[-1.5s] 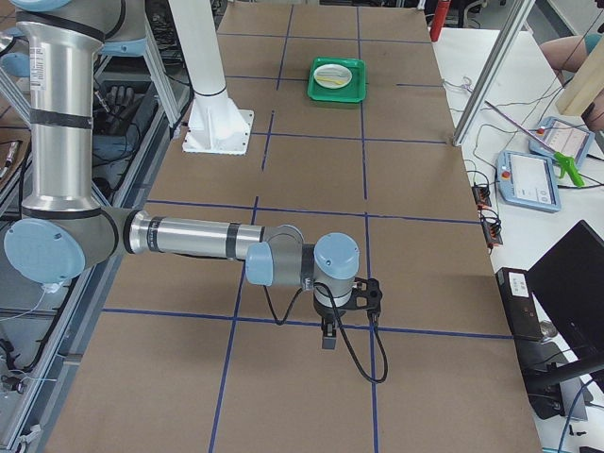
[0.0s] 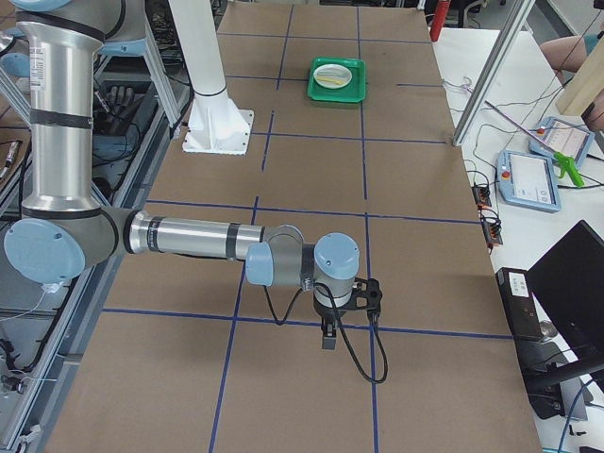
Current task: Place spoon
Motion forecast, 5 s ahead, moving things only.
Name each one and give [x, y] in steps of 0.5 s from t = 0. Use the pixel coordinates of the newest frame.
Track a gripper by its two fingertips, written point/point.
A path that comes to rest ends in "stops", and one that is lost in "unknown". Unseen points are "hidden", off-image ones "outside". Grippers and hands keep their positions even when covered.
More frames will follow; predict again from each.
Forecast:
right gripper: outside [343, 18]/[343, 15] [341, 43]/[341, 40] [338, 71]/[338, 68] [335, 79]/[335, 75] stops

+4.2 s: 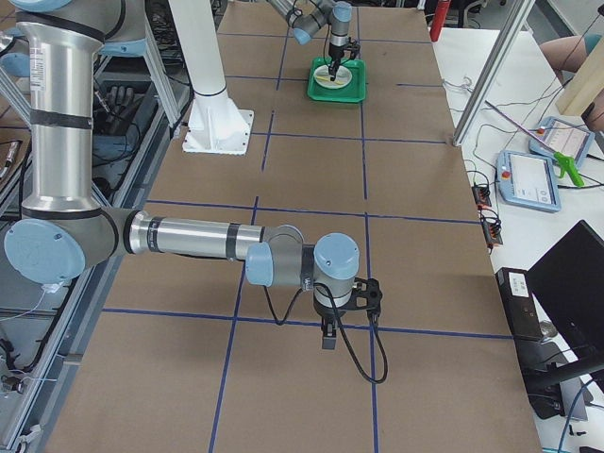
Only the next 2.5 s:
right gripper: [332, 81]/[332, 79] [332, 80]/[332, 78] [332, 78]/[332, 76] [331, 77]/[331, 75] [338, 57]/[338, 55] [347, 32]/[347, 30]

